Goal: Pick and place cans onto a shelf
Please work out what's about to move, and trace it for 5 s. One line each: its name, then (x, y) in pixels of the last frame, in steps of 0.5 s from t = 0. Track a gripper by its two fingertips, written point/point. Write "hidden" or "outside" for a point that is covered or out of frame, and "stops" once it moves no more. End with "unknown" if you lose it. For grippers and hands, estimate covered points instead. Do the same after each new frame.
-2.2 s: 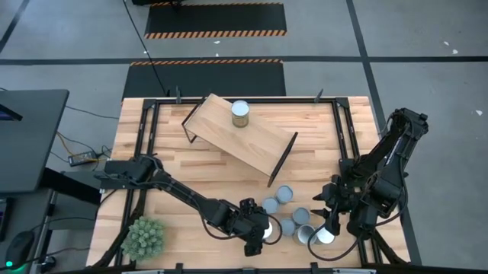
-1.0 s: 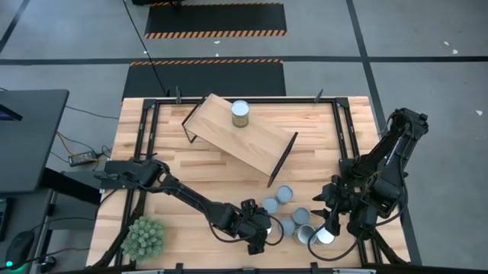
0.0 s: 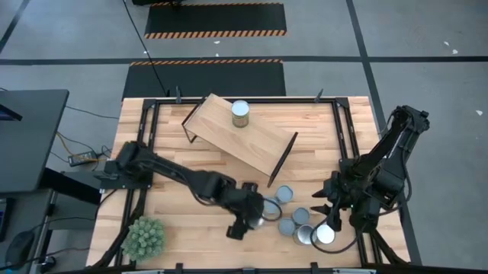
tall can with brown label: (255, 218) (260, 174) (258, 150) (258, 147) (258, 145) (258, 143) (258, 143) (258, 143) (259, 142) (259, 138) (260, 138)
robot's left gripper: (258, 210)/(253, 228) (263, 164)/(261, 183) (261, 142)/(258, 159) (261, 139)/(257, 155) (261, 135)/(258, 152) (262, 128)/(260, 149) (262, 125)/(259, 147) (263, 124)/(261, 146) (258, 124)/(254, 146) (253, 115)/(250, 136) (251, 120)/(248, 142)
robot's right gripper: (310, 207)/(312, 196) (304, 193)/(307, 181) (303, 178)/(306, 167) (300, 174)/(303, 163) stops

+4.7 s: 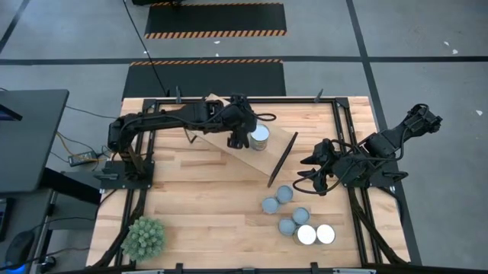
tall can with brown label: (259, 138) (260, 138) (262, 133) (264, 128) (265, 127) (265, 126) (265, 126) (263, 123) (262, 122) stops
robot's left gripper: (250, 109)/(249, 131) (258, 123)/(257, 146) (259, 117)/(256, 138) (256, 103)/(256, 124) (253, 110)/(255, 130) (244, 103)/(247, 120) (234, 91)/(239, 108) (230, 89)/(236, 106) (231, 92)/(235, 108) (229, 103)/(232, 119) (231, 102)/(232, 117)
robot's right gripper: (298, 173)/(301, 163) (298, 173)/(301, 162) (298, 173)/(301, 162) (297, 171)/(300, 160) (287, 149)/(292, 138) (277, 136)/(283, 124) (271, 134)/(280, 118) (264, 131)/(275, 118) (262, 131)/(272, 118) stops

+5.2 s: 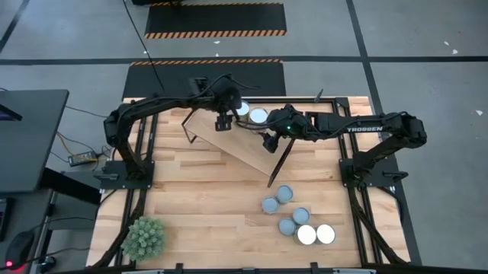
robot's left gripper: (232, 100)/(233, 116) (230, 96)/(231, 111) (231, 90)/(233, 105) (231, 90)/(233, 106) (234, 108)/(234, 123) (232, 123)/(233, 139) (235, 136)/(239, 150) (234, 141)/(237, 156) (232, 142)/(233, 159) stops
robot's right gripper: (259, 133)/(268, 118) (259, 131)/(269, 117) (259, 128)/(269, 115) (260, 128)/(269, 113) (267, 136)/(276, 120) (271, 164)/(277, 147) (283, 206)/(285, 186) (296, 228)/(302, 211) (319, 240)/(327, 223) (336, 249)/(343, 230) (325, 248)/(332, 230)

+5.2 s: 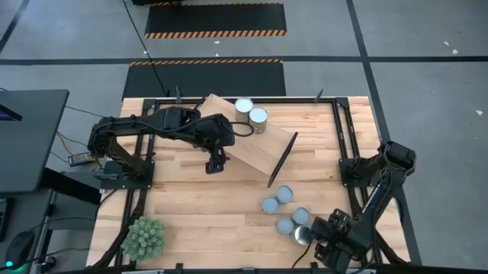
tall can with blue label: (319, 234) (316, 231) (315, 232) (316, 221) (317, 209) (310, 172) (297, 150) (284, 132) stops
robot's left gripper: (229, 142)/(230, 158) (229, 141)/(230, 158) (229, 141)/(230, 158) (229, 145)/(230, 161) (238, 146)/(236, 163) (238, 140)/(236, 157) (236, 124)/(237, 141) (236, 119)/(238, 135) (219, 109)/(222, 125) (212, 106)/(217, 122) (212, 107)/(217, 123)
robot's right gripper: (319, 244)/(327, 226) (314, 242)/(323, 223) (316, 246)/(323, 228) (321, 237)/(327, 221) (321, 220)/(325, 203) (312, 174)/(319, 158) (302, 142)/(309, 127) (283, 135)/(288, 120) (278, 140)/(282, 125) (279, 140)/(282, 125) (281, 142)/(284, 125)

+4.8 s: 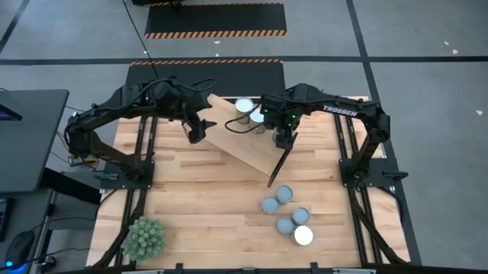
robot's left gripper: (212, 107)/(217, 123) (212, 107)/(216, 123) (211, 108)/(216, 124) (211, 108)/(215, 124) (211, 109)/(215, 125) (208, 111)/(212, 126) (208, 110)/(213, 126) (209, 110)/(214, 126) (224, 101)/(226, 116) (226, 91)/(230, 104) (230, 91)/(234, 103)
robot's right gripper: (281, 142)/(283, 127) (281, 142)/(283, 124) (280, 141)/(277, 123) (275, 138)/(275, 119) (265, 149)/(266, 129) (268, 183)/(273, 162) (287, 219)/(291, 197) (294, 233)/(296, 211) stops

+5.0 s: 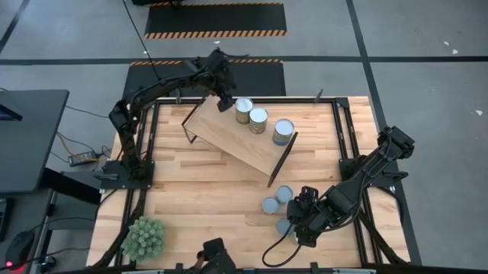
tall can with silver lid: (301, 236) (301, 236) (301, 236) (301, 236) (301, 236) (301, 236) (301, 236) (291, 234) (279, 228) (271, 224) (260, 218)
short gray can: (270, 205) (270, 205) (270, 205) (270, 205) (270, 205) (270, 205) (270, 205) (269, 204) (267, 197) stops
short gray can: (284, 226) (284, 226) (284, 226) (284, 226) (284, 226) (284, 226) (283, 226) (279, 221) (274, 212) (273, 210) (271, 209)
short gray can: hidden hidden hidden hidden (300, 216) (300, 216) (300, 216) hidden hidden (291, 211) hidden
robot's left gripper: (230, 91)/(234, 103) (237, 97)/(240, 109) (239, 97)/(242, 109) (235, 93)/(238, 107) (231, 103)/(233, 118) (230, 124)/(229, 140) (231, 142)/(229, 159) (227, 171)/(221, 188) (223, 181)/(217, 199) (227, 186)/(222, 205) (234, 197)/(229, 216)
robot's right gripper: (295, 231)/(297, 209) (293, 229)/(296, 207) (293, 229)/(296, 208) (299, 238)/(297, 214) (300, 245)/(297, 220) (315, 249)/(311, 224) (317, 253)/(313, 233) (297, 245)/(294, 226) (287, 231)/(285, 213) (286, 234)/(286, 216) (266, 222)/(267, 204)

